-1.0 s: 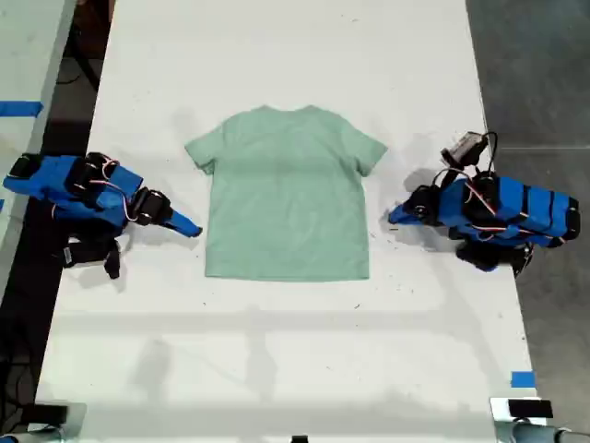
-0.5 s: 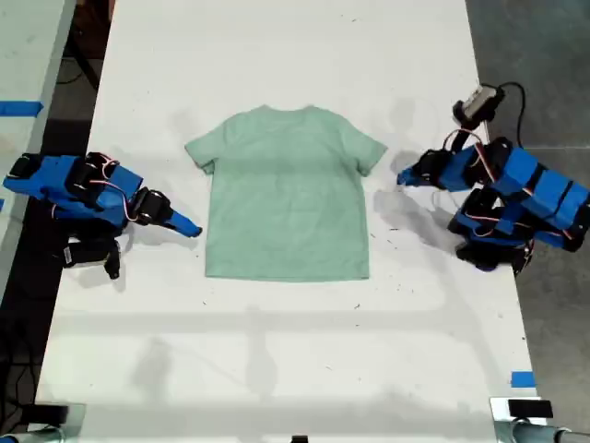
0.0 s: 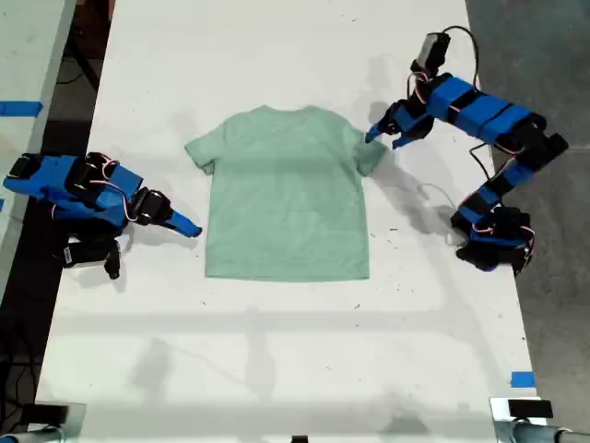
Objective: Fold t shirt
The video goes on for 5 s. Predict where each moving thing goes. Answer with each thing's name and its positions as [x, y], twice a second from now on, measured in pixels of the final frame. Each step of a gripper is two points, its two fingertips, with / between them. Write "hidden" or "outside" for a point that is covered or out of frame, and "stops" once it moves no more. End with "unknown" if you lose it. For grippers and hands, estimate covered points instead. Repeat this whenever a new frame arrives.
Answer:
robot's right gripper: [391, 136]/[410, 143] [392, 141]/[394, 142] [314, 134]/[316, 135] [309, 153]/[325, 154] [389, 211]/[390, 211] [389, 213]/[390, 214] [392, 215]/[392, 215] stops

